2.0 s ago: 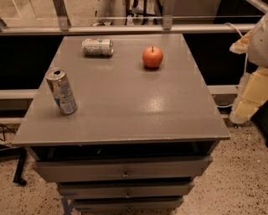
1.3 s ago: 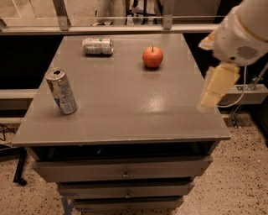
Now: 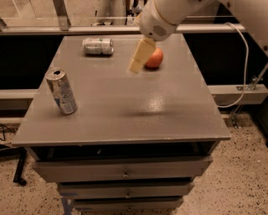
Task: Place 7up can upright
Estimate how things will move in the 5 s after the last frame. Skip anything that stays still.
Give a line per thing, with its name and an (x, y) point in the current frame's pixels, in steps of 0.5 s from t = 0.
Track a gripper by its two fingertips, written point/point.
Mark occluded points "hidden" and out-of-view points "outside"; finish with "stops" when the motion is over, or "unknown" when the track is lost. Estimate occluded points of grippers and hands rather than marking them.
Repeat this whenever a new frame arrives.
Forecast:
silver and green 7up can: (98, 47) (98, 47) (98, 47) (98, 47) (98, 47) (98, 47) (98, 47) (93, 49) (90, 44) (96, 24) (109, 3)
white gripper with yellow fingers: (131, 72)/(135, 22) (111, 58)/(117, 9) (99, 51)/(106, 9) (93, 50)/(99, 15) (92, 55)/(98, 25) (91, 60)/(97, 33) (89, 64)/(95, 38) (89, 60)/(93, 43) (88, 53)/(92, 37) (93, 35)/(98, 17) (103, 12)/(108, 0)

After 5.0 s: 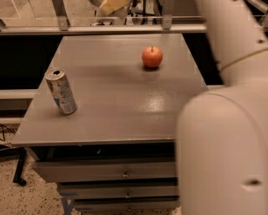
silver and green 7up can: (109, 3) hidden hidden (123, 1) (131, 12) (143, 28) (151, 47) (149, 48) (158, 58) (171, 71) (179, 79)
white gripper with yellow fingers: (103, 12)/(108, 0) outside outside outside outside (137, 41)/(149, 26) (141, 54)/(153, 41) (139, 55)/(151, 41) (148, 65)/(161, 52) (162, 77)/(173, 66) (171, 85)/(181, 74)

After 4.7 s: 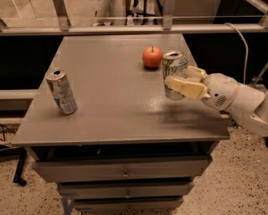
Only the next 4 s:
silver and green 7up can: (175, 76) (181, 81) (187, 86) (191, 89) (195, 90) (201, 92) (206, 94) (210, 94) (209, 94)
white gripper with yellow fingers: (167, 81)/(177, 70) (173, 87)/(183, 75) (180, 92)/(189, 81) (184, 95)/(193, 83) (190, 98)/(197, 84) (195, 99)/(202, 86) (201, 101)/(207, 88) (207, 117)/(215, 89) (212, 125)/(216, 89)

